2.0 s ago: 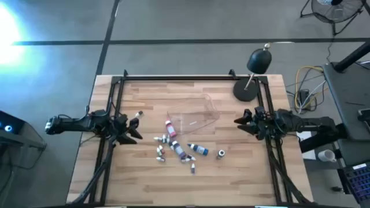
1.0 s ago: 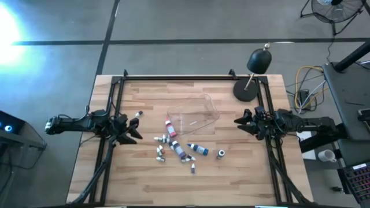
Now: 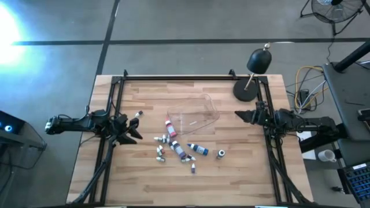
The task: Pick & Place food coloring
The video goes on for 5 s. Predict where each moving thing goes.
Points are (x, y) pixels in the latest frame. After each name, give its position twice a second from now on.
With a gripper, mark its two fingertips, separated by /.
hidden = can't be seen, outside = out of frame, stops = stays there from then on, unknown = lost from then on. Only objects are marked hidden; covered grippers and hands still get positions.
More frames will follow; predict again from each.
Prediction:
large black food coloring bottle: (220, 155) (220, 155) (220, 155) (220, 155) (220, 155) (220, 155) (220, 155) hidden hidden hidden (211, 119)
robot's right gripper: (237, 111)/(235, 112) (232, 121)/(231, 121) (238, 138)/(241, 132) (230, 158)/(227, 148) (222, 159)/(220, 148) (222, 157)/(221, 150) (220, 154)/(219, 149) (209, 116)/(210, 112) (208, 116)/(210, 112) (211, 120)/(214, 114) (218, 143)/(218, 134)

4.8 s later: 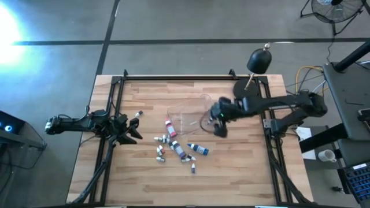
large blue food coloring bottle: (199, 149) (199, 149) (199, 149) (200, 149) (200, 148) (203, 140) (207, 133) (213, 130) stops
robot's right gripper: (213, 127)/(214, 117) (208, 154)/(209, 146) (190, 153)/(192, 145) (190, 151)/(192, 143) (193, 149)/(194, 143) (190, 139)/(192, 136) (208, 134)/(211, 133) (214, 128)/(217, 127) (213, 126)/(219, 125) (212, 129)/(216, 128) (222, 130)/(225, 129)

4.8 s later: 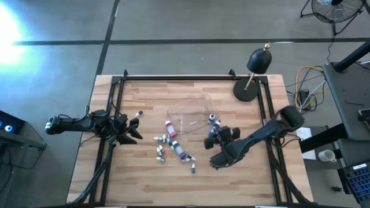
large blue food coloring bottle: (214, 129) (216, 130) (217, 131) (219, 134) (222, 138) (226, 135) (228, 136) (228, 134) (228, 129) (227, 123) (228, 119)
robot's right gripper: (214, 129)/(216, 128) (228, 127)/(234, 128) (219, 126)/(225, 128) (215, 129)/(222, 130) (220, 140)/(227, 141) (224, 135)/(232, 135) (224, 128)/(232, 127) (224, 128)/(231, 127) (226, 129)/(230, 129) (227, 117)/(230, 117) (225, 114)/(229, 113)

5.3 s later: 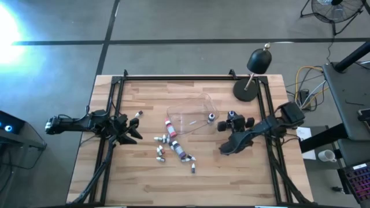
robot's right gripper: (229, 113)/(233, 112) (228, 113)/(233, 112) (229, 113)/(234, 113) (231, 114)/(240, 115) (230, 117)/(239, 118) (227, 116)/(236, 116) (227, 116)/(235, 114) (229, 118)/(235, 117) (229, 118)/(235, 117) (231, 118)/(235, 117) (225, 109)/(228, 107)

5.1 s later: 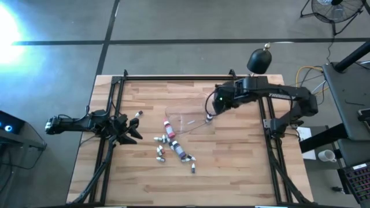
robot's right gripper: (226, 104)/(230, 102) (206, 105)/(208, 102) (200, 109)/(203, 106) (204, 104)/(207, 102) (203, 102)/(209, 98) (197, 120)/(200, 112) (191, 154)/(194, 146) (178, 155)/(183, 150) (184, 155)/(187, 151) (206, 157)/(209, 153) (214, 155)/(216, 147)

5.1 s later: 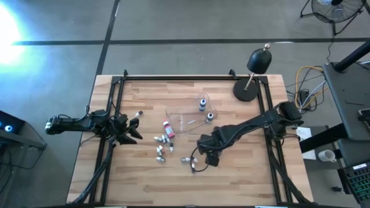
large purple food coloring bottle: hidden hidden hidden (214, 147) (214, 139) (214, 132) (215, 133) (216, 135) (216, 135) hidden hidden
robot's right gripper: (210, 155)/(213, 145) (203, 149)/(207, 140) (204, 149)/(207, 142) (205, 138)/(208, 134) (212, 124)/(216, 123) (212, 124)/(216, 123) (212, 126)/(216, 125) (212, 129)/(216, 127) (212, 130)/(218, 127) (213, 130)/(222, 127) (212, 136)/(220, 132)

